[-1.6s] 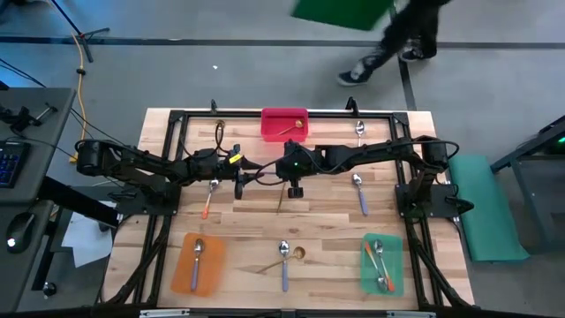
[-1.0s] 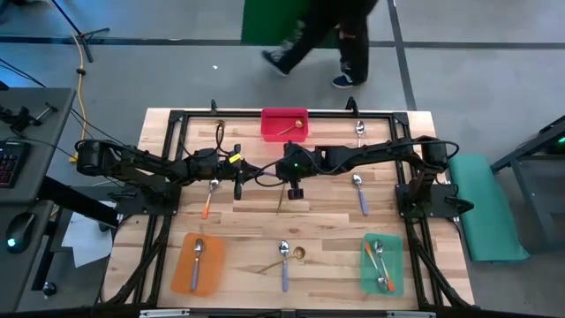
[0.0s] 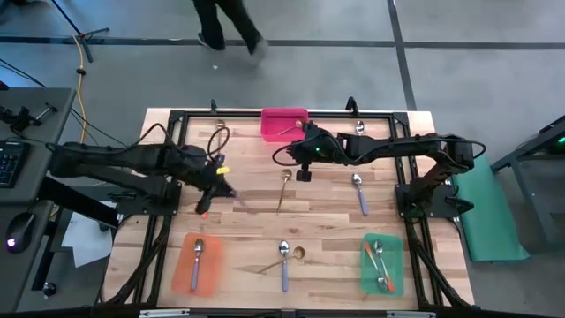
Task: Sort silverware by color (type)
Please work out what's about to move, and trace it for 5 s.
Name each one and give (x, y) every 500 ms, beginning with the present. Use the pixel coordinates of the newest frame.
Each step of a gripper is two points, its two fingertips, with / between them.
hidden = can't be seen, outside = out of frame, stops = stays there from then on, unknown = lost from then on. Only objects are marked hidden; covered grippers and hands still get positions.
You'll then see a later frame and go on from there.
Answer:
purple-handled spoon: (228, 195) (212, 227) (196, 258) (197, 267) stops
robot's left gripper: (236, 194)/(236, 195) (191, 241)/(191, 241) (195, 253)/(195, 253) (196, 251)/(195, 255) (197, 250)/(195, 254) (219, 237)/(219, 238) (250, 198)/(250, 198) (262, 174)/(262, 174) (256, 170)/(256, 170) stops

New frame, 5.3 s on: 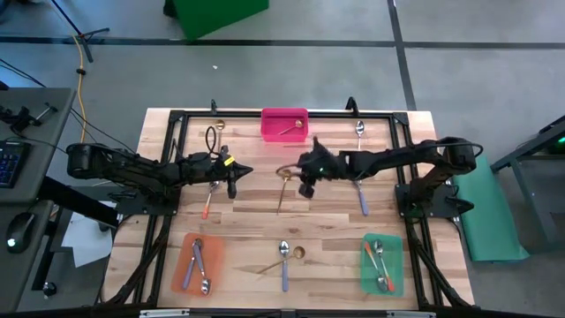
gold spoon: (283, 260) (283, 260) (283, 260) (283, 260) (283, 259) (284, 256) (286, 253) hidden (285, 120) (285, 122) (286, 125)
robot's right gripper: (293, 173)/(295, 167) (295, 227)/(296, 216) (293, 253)/(293, 241) (290, 260)/(289, 248) (292, 256)/(292, 250) (292, 254)/(292, 253) (291, 223)/(291, 223) (290, 154)/(290, 154) (293, 124)/(293, 124) stops

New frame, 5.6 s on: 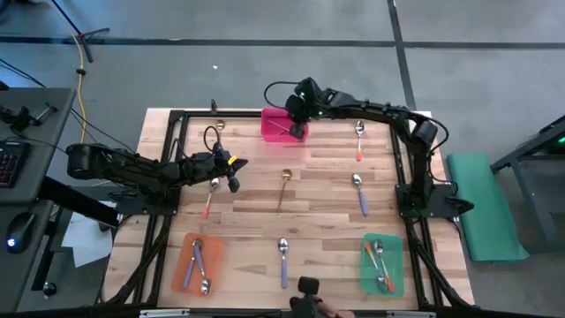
purple-handled spoon: (360, 193) (360, 193) (360, 193) (360, 193) (360, 193) (360, 193) (360, 193) (343, 187) (320, 179) (298, 170) (288, 171)
robot's left gripper: (248, 161)/(248, 161) (250, 165)/(250, 165) (251, 168)/(251, 168) (252, 171)/(252, 171) (252, 171)/(252, 171) (252, 171)/(252, 171) (252, 171)/(252, 171) (252, 171)/(252, 171) (253, 174)/(253, 174) (256, 178)/(256, 180) (267, 169)/(267, 180)
robot's right gripper: (288, 118)/(288, 118) (279, 139)/(279, 139) (302, 162)/(302, 162) (324, 176)/(326, 174) (349, 188)/(357, 184) (356, 184)/(363, 181) (356, 185)/(363, 184) (353, 188)/(358, 186) (336, 175)/(337, 175) (296, 161)/(296, 161) (288, 170)/(288, 170)

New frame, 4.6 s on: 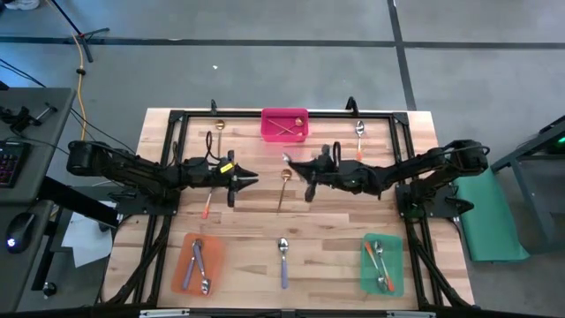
purple-handled spoon: (294, 169) (288, 172) (291, 174) (290, 174) (278, 172) (246, 181) (219, 219) (205, 246) (200, 254) (197, 259) (196, 261)
robot's left gripper: (258, 176)/(259, 181) (270, 167)/(270, 179) (290, 165)/(290, 177) (294, 168)/(294, 173) (290, 169)/(290, 171) (256, 178)/(256, 179) (220, 224)/(220, 225) (204, 251)/(205, 252) (201, 259)/(202, 260) (198, 257)/(201, 260) (204, 257)/(206, 264)

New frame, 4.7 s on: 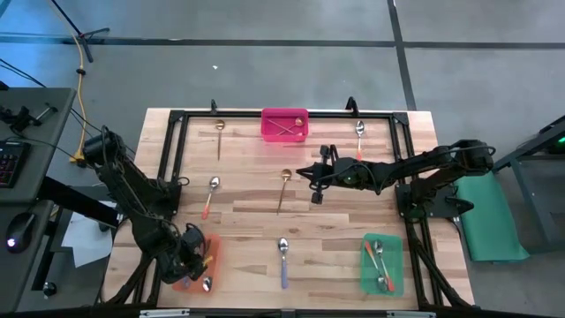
orange-handled spoon: (209, 197) (209, 197) (209, 197) (209, 197) (209, 197) (209, 197) (209, 197) (209, 197) (209, 195) (209, 190) (243, 175)
robot's left gripper: (196, 259)/(201, 265) (218, 238)/(219, 243) (231, 177)/(233, 180) (262, 169)/(263, 174) (260, 175)/(260, 175) (255, 168)/(256, 170) (250, 165)/(251, 168) (217, 181)/(219, 185) (206, 186)/(213, 192) (210, 184)/(213, 187) (253, 175)/(253, 176)
robot's right gripper: (296, 172)/(296, 172) (296, 172)/(296, 172) (296, 172)/(296, 172) (300, 176)/(300, 175) (306, 169)/(310, 163) (321, 153)/(327, 148) (337, 148)/(343, 144) (320, 151)/(321, 149) (316, 157)/(317, 155) (316, 156)/(317, 154) (309, 164)/(310, 162)

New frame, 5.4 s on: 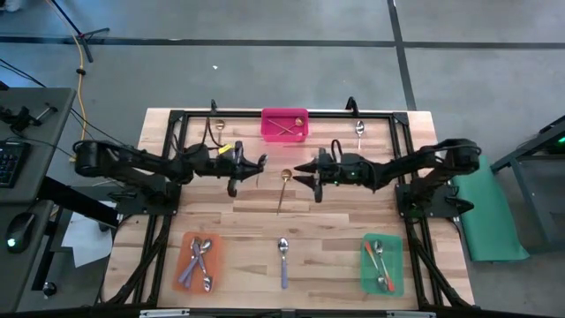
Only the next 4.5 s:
orange-handled spoon: (260, 170) (267, 167) (269, 166) (283, 166) (317, 176) (349, 219) (376, 256) (379, 261) stops
robot's right gripper: (294, 176)/(295, 169) (268, 177)/(269, 166) (263, 172)/(263, 170) (271, 165)/(271, 165) (305, 168)/(305, 168) (350, 224)/(350, 224) (373, 250)/(373, 250) (377, 253)/(377, 253) (377, 255)/(380, 253) (372, 250)/(373, 248)

